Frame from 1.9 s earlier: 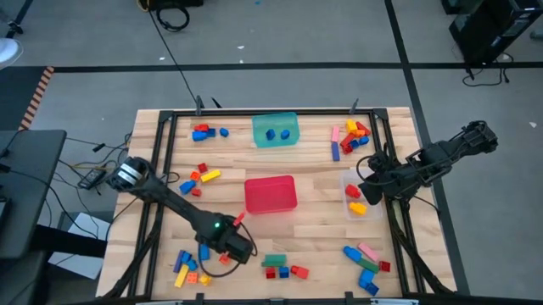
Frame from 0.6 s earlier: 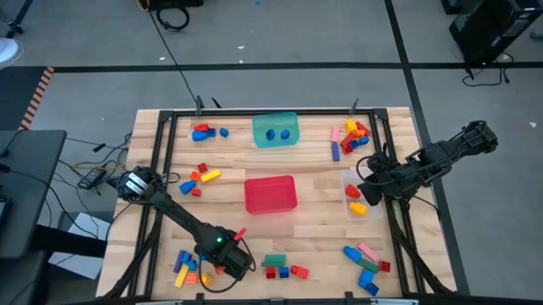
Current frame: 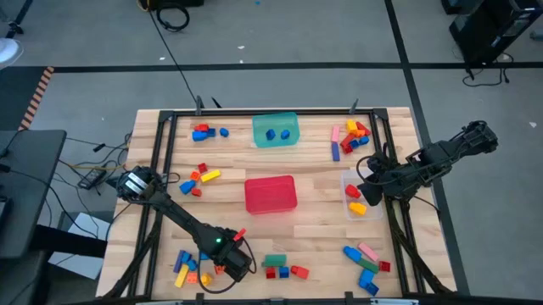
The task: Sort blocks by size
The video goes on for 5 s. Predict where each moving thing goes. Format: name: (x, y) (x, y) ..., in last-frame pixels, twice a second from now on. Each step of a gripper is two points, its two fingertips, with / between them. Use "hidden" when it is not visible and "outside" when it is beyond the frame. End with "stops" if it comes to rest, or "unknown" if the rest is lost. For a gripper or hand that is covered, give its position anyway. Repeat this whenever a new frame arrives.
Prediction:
robot's left gripper: (224, 258)/(233, 265) (225, 257)/(233, 270) (221, 259)/(226, 274) (217, 260)/(220, 276) (217, 258)/(219, 268) (223, 249)/(226, 256) (241, 213)/(245, 219) (254, 140)/(258, 146) (264, 118)/(268, 124) (267, 115)/(272, 124) (257, 103)/(264, 113)
robot's right gripper: (358, 188)/(364, 182) (358, 188)/(364, 182) (349, 195)/(353, 186) (344, 209)/(347, 199) (344, 210)/(346, 200) (344, 208)/(346, 198) (346, 190)/(347, 182) (336, 181)/(338, 175) (330, 168)/(333, 164) stops

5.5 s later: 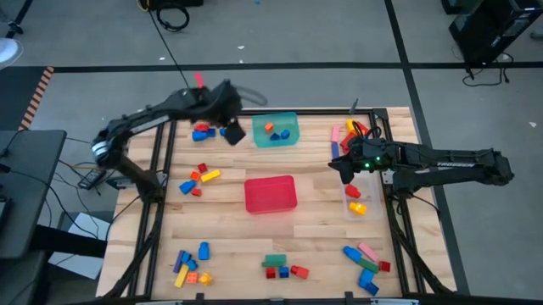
large red peg block: (300, 272) (300, 272) (300, 272) (300, 272) (300, 272) (300, 272) (300, 272) hidden hidden (293, 186) (276, 159)
robot's left gripper: (228, 118)/(236, 128) (235, 161)/(243, 170) (268, 207)/(272, 221) (300, 226)/(299, 241) (310, 233)/(308, 252) (313, 256)/(307, 276) (312, 266)/(305, 285) (306, 267)/(301, 279) (302, 244)/(300, 252) (295, 180)/(294, 188) (281, 157)/(281, 164)
robot's right gripper: (328, 164)/(331, 161) (328, 175)/(330, 170) (329, 182)/(330, 177) (333, 186)/(334, 181) (338, 189)/(339, 184) (337, 187)/(338, 182) (337, 186)/(338, 180) (336, 186)/(337, 180) (335, 185)/(336, 179) (330, 182)/(331, 176) (316, 166)/(316, 158)

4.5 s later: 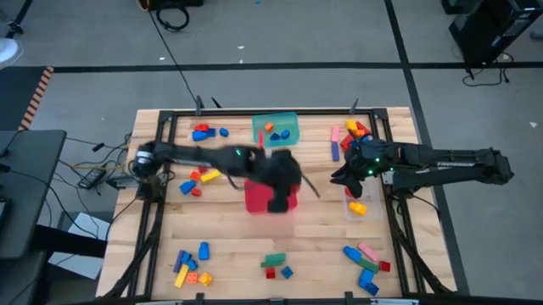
large red peg block: (293, 186) (276, 159) (267, 147) (263, 143) (259, 139) (260, 135) (262, 132) (263, 127) (264, 130) (265, 135) (305, 134)
robot's left gripper: (295, 180)/(294, 188) (281, 157)/(281, 164) (271, 147)/(270, 151) (265, 145)/(262, 148) (265, 142)/(262, 145) (267, 137)/(264, 141) (267, 133)/(265, 137) (267, 127)/(265, 130) (267, 134)/(264, 137) (272, 125)/(270, 130) (273, 106)/(274, 117)
robot's right gripper: (330, 182)/(331, 176) (316, 166)/(316, 158) (282, 154)/(283, 145) (266, 150)/(266, 140) (263, 146)/(263, 140) (263, 144)/(263, 138) (266, 140)/(266, 133) (266, 138)/(266, 131) (264, 143)/(264, 138) (266, 140)/(266, 140) (303, 135)/(303, 135)

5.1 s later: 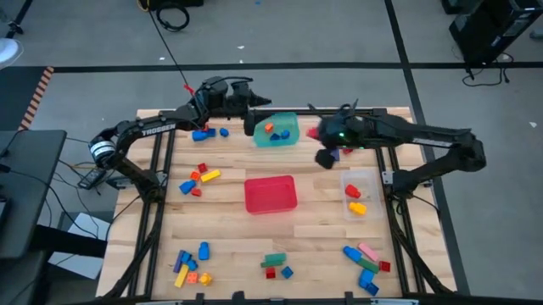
large red peg block: (315, 133) hidden (366, 196) (365, 191) (365, 191) (365, 191) hidden (365, 191) stops
robot's left gripper: (271, 101)/(274, 112) (268, 94)/(273, 105) (265, 105)/(270, 118) (257, 123)/(264, 136) (256, 148)/(264, 161) (256, 170)/(261, 186) (255, 185)/(258, 201) (242, 216)/(243, 233) (230, 228)/(230, 246) stops
robot's right gripper: (318, 140)/(318, 140) (363, 183)/(363, 183) (363, 196)/(367, 193) (349, 172)/(353, 167) (337, 167)/(338, 160) (318, 204)/(316, 190) (302, 227)/(301, 215) (277, 246)/(277, 234) (273, 261)/(272, 248) (285, 262)/(284, 249) (284, 259)/(284, 248)

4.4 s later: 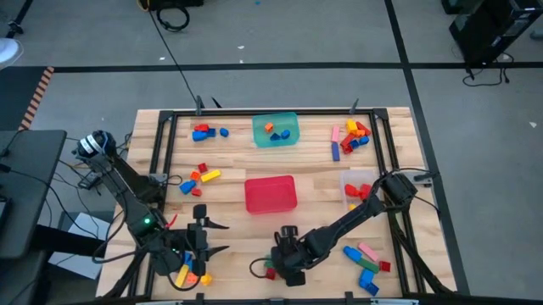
teal-green rectangular block: (276, 258) (273, 254) (270, 251) (268, 244) (271, 225) (274, 205) (276, 198) stops
robot's left gripper: (229, 228)/(230, 246) (230, 229)/(230, 246) (231, 231)/(231, 249) (233, 227)/(233, 244) (246, 208)/(245, 224) (231, 189)/(231, 203) (231, 186)/(232, 201) stops
robot's right gripper: (283, 263)/(282, 251) (283, 259)/(283, 248) (280, 257)/(281, 251) (277, 247)/(277, 241) (275, 198)/(277, 193) (282, 199)/(284, 194) (280, 192)/(284, 180) (323, 135)/(333, 131) (339, 144)/(351, 141) (342, 152)/(353, 149) (343, 153)/(350, 151)

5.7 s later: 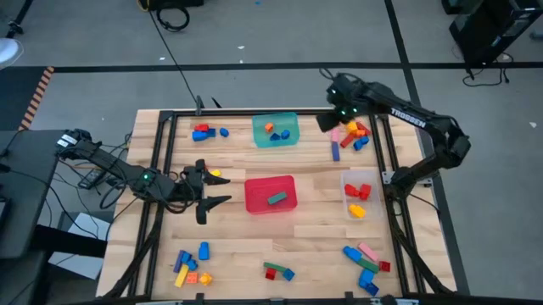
robot's left gripper: (231, 182)/(232, 197) (231, 182)/(232, 196) (231, 182)/(232, 196) (230, 176)/(232, 189) (232, 166)/(234, 177) (218, 143)/(224, 156) (214, 150)/(219, 162) (219, 158)/(223, 169) (209, 171)/(214, 182) (210, 174)/(213, 178) (218, 165)/(222, 169)
robot's right gripper: (326, 123)/(333, 121) (283, 119)/(288, 115) (279, 133)/(286, 127) (292, 126)/(299, 120) (313, 153)/(321, 149) (318, 195)/(326, 194) (316, 205)/(324, 204) (314, 205)/(322, 205) (315, 206)/(322, 205) (314, 203)/(321, 201) (331, 194)/(337, 190)

